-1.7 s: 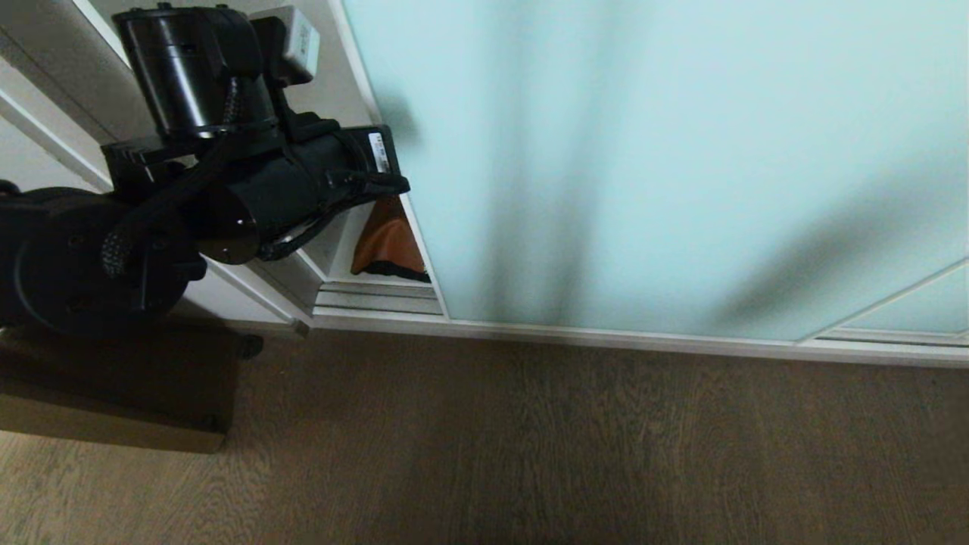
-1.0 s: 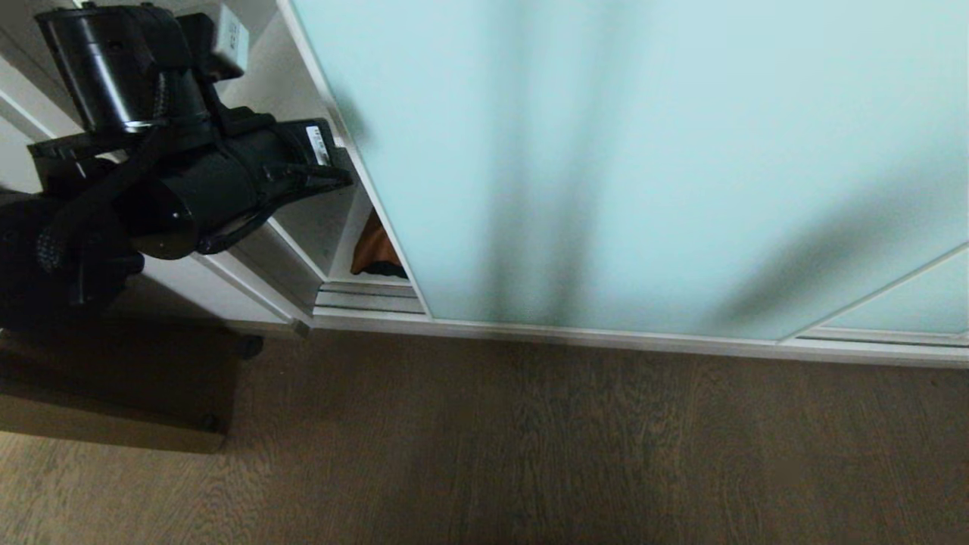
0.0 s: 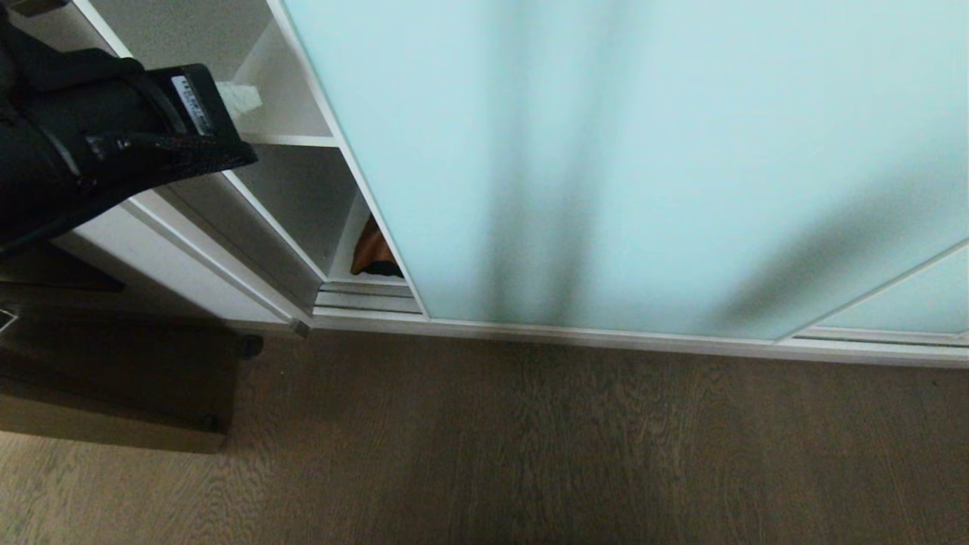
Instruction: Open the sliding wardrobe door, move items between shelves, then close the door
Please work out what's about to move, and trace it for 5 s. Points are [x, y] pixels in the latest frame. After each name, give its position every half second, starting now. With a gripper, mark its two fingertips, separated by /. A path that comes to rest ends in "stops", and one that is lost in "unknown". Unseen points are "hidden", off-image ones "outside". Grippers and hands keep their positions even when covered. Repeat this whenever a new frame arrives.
frosted glass sliding wardrobe door: [642, 157] [642, 157] [642, 157] [642, 157] [642, 157] [645, 157] [628, 155] [601, 152] [574, 149] [536, 145] [498, 141]
robot's left gripper: [248, 102]/[250, 102] [284, 139]/[285, 139] [314, 121]/[316, 121] [330, 128]/[331, 128] [354, 140]/[355, 140] [345, 140]/[346, 140] [310, 134]/[311, 134] [262, 117]/[264, 117] [201, 111]/[203, 111] [148, 112]/[150, 112] [121, 116]/[123, 116]

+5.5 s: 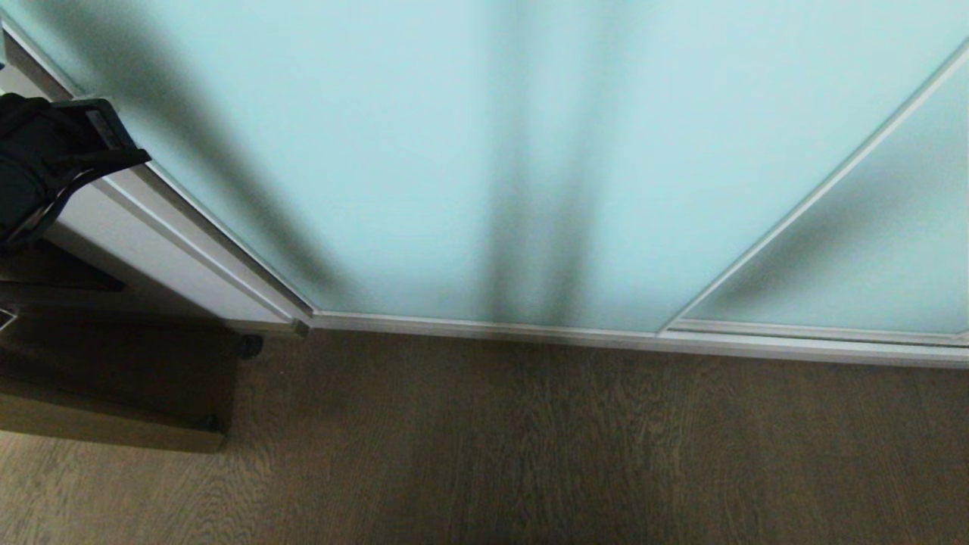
robot's left gripper: [101, 113]/[103, 113] [108, 117]/[109, 117] [106, 111]/[107, 110] [101, 103]/[103, 103] [78, 100]/[80, 99] [9, 226]/[12, 226] outside [51, 538]/[53, 539] outside outside outside

